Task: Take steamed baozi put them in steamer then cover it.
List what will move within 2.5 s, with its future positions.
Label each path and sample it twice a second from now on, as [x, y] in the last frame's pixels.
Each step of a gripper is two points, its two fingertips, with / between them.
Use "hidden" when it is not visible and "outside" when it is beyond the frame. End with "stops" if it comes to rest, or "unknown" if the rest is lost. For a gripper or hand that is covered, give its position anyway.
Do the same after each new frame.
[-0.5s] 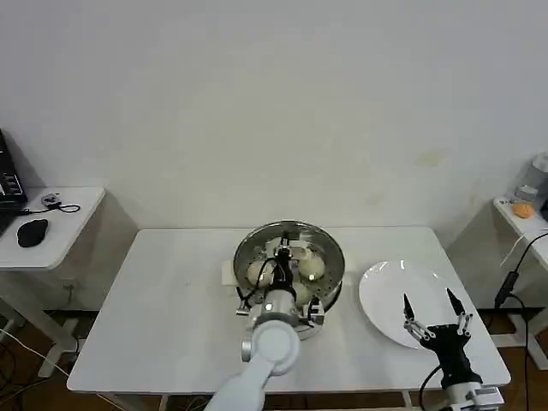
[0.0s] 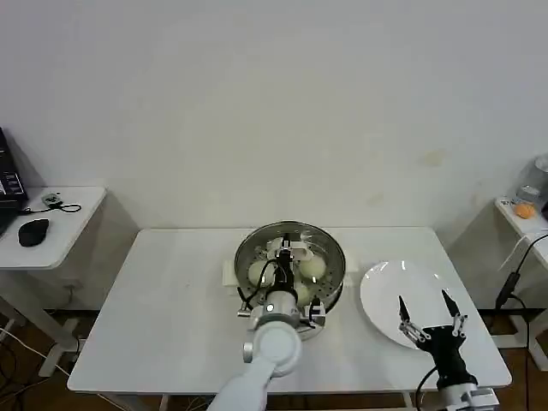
robot's left gripper: [294, 238]/[294, 238] [295, 227]/[296, 249] [292, 232]/[295, 255] [268, 231]/[277, 254] [196, 251]/[230, 266] [148, 299]/[185, 301]
robot's right gripper: [405, 292]/[441, 288] [402, 293]/[438, 288] [399, 294]/[435, 289] [397, 297]/[433, 292] [395, 301]/[430, 295] [386, 318]/[420, 311]

